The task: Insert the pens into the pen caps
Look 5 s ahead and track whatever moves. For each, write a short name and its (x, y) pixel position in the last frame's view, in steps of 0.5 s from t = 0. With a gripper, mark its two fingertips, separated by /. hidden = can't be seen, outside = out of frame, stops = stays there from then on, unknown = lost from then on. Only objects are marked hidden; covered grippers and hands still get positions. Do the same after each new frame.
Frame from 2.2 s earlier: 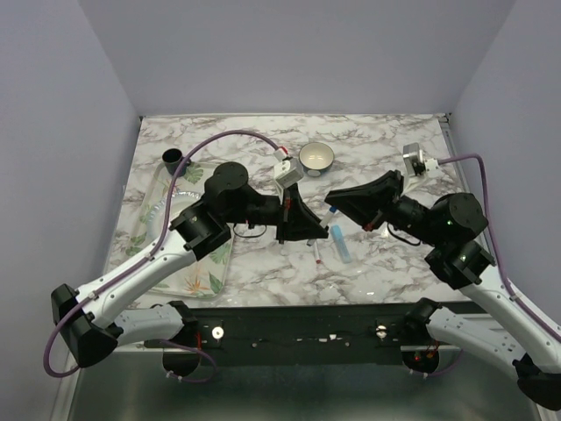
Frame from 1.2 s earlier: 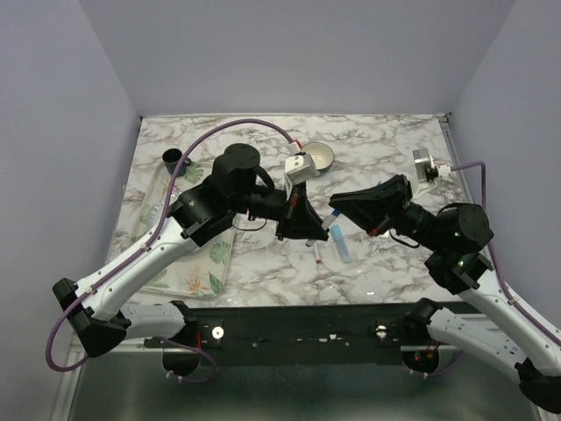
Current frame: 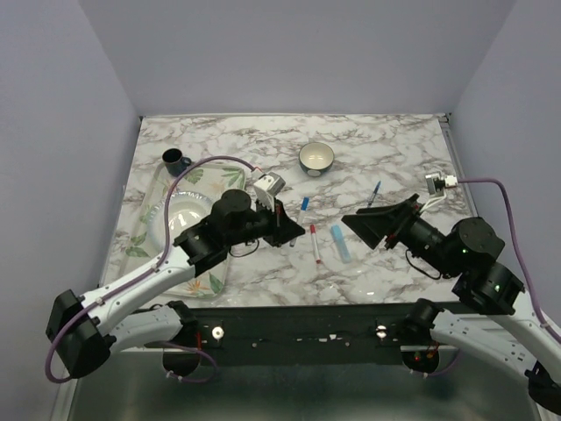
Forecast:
white marker with blue cap: (299, 222) (297, 241) (302, 249) (313, 249) stops
slim blue pen: (373, 196) (373, 196) (373, 196) (373, 196) hidden (373, 196) (373, 196) hidden (345, 198) (329, 210) (328, 214)
robot's left gripper: (304, 229)/(304, 229) (299, 251)/(299, 251) (296, 253)/(308, 250) (288, 230)/(313, 228) (250, 197)/(281, 206) (235, 197)/(266, 206) (230, 197)/(262, 205) (232, 198)/(263, 207) (277, 202)/(301, 209) (316, 197)/(329, 203) (335, 204)/(335, 204)
robot's right gripper: (344, 215)/(357, 209) (360, 222)/(378, 228) (362, 224)/(382, 231) (352, 217)/(380, 227) (370, 207)/(382, 212) (366, 204)/(373, 207) (369, 207)/(370, 208) (366, 209)/(366, 209) (337, 221)/(337, 221) (328, 235)/(328, 235) (327, 239)/(328, 237)

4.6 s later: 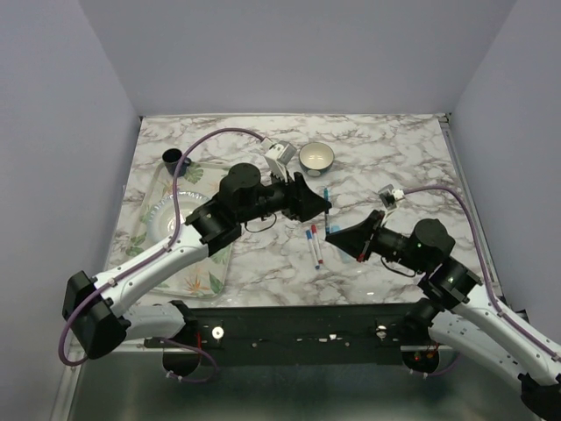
slim blue pen: (326, 212) (329, 215) (334, 216) (348, 214) (366, 215) (370, 218) (368, 218) (369, 217) (379, 217) (367, 224) (351, 231)
robot's left gripper: (320, 197)/(331, 203) (337, 204)/(337, 204) (341, 209)/(341, 209) (309, 190)/(329, 200) (250, 145)/(272, 153) (241, 156)/(254, 162) (247, 158)/(258, 163) (250, 161)/(256, 165) (252, 169)/(254, 170) (264, 199)/(266, 200) (284, 217)/(286, 217)
robot's right gripper: (328, 236)/(328, 236) (327, 239)/(330, 235) (324, 236)/(324, 236) (337, 229)/(337, 229) (357, 234)/(357, 234) (360, 237)/(360, 237) (355, 237)/(355, 237) (358, 236)/(358, 236) (366, 236)/(366, 236) (362, 240)/(362, 240) (341, 251)/(341, 251)

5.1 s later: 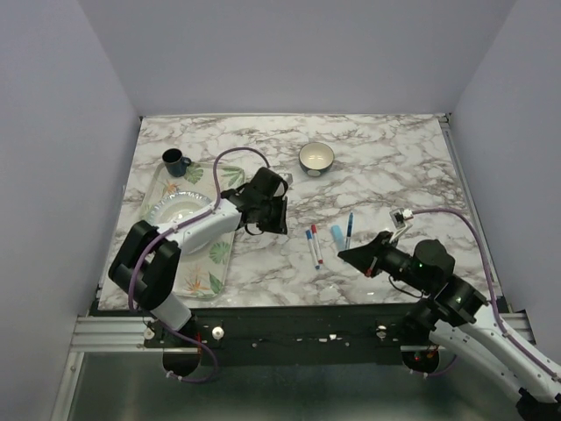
slim blue pen: (349, 232) (353, 232) (357, 233) (358, 234) (348, 237) (335, 236) (328, 234) stops
clear pen cap: hidden hidden hidden hidden hidden (323, 179) (326, 182) (330, 188) (330, 194) stops
robot's left gripper: (283, 229)/(285, 230) (274, 240)/(276, 241) (274, 237)/(282, 241) (280, 237)/(280, 237) (306, 220)/(306, 220) (323, 184)/(323, 184) (327, 179)/(327, 179) (332, 188)/(332, 188) (331, 191)/(331, 191) stops
robot's right gripper: (341, 252)/(341, 252) (344, 251)/(344, 251) (348, 253)/(348, 253) (349, 254)/(349, 254) (339, 256)/(339, 256) (325, 257)/(325, 257) (321, 256)/(321, 256) stops

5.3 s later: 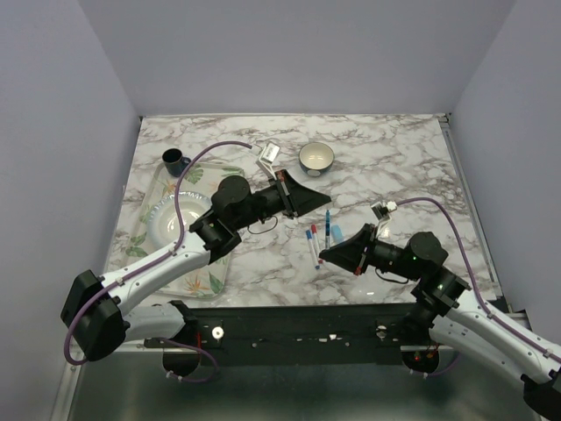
slim blue pen: (328, 232) (328, 232) (330, 228) (334, 220) (332, 219) (329, 221) (327, 220) (326, 219) (327, 220) (324, 213) (326, 210)
clear pen cap: (329, 202) (329, 207) (331, 206) (335, 195) (335, 192) hidden hidden (325, 196) (324, 196) (320, 189) (320, 187)
robot's left gripper: (330, 196)/(330, 196) (330, 202)/(330, 202) (332, 206)/(332, 206) (333, 219)/(339, 225) (329, 191)/(340, 203) (327, 183)/(341, 193) (323, 182)/(336, 191) (332, 187)/(333, 187) (329, 189)/(330, 189) (327, 185)/(328, 185) (326, 182)/(327, 183)
robot's right gripper: (321, 253)/(321, 253) (322, 251)/(322, 251) (322, 250)/(322, 250) (326, 239)/(326, 239) (326, 241)/(326, 241) (323, 241)/(323, 241) (321, 241)/(321, 241) (321, 242)/(321, 242) (325, 239)/(325, 239) (324, 233)/(324, 233) (325, 225)/(325, 225)

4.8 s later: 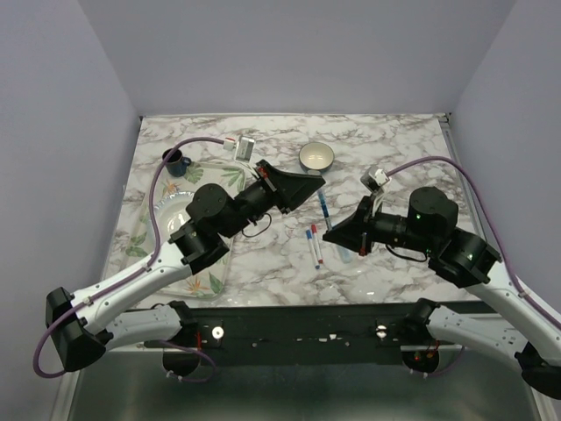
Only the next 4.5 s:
slim blue pen: (324, 210) (328, 210) (331, 212) (335, 214) (331, 232) hidden (322, 250) stops
clear pen cap: (319, 187) (322, 187) (330, 190) (339, 192) (333, 211) hidden (319, 230) stops
robot's left gripper: (326, 184)/(327, 185) (329, 186)/(330, 186) (331, 193)/(331, 194) (316, 195)/(330, 202) (273, 183)/(300, 197) (238, 191)/(269, 204) (238, 190)/(269, 204) (238, 191)/(269, 206) (244, 194)/(272, 212) (241, 191)/(269, 211)
robot's right gripper: (326, 229)/(326, 229) (328, 226)/(328, 226) (330, 235)/(330, 235) (323, 217)/(323, 217) (326, 251)/(326, 251) (329, 267)/(329, 267) (324, 263)/(327, 262) (324, 258)/(332, 257) (329, 228)/(351, 221) (374, 206)/(394, 201)

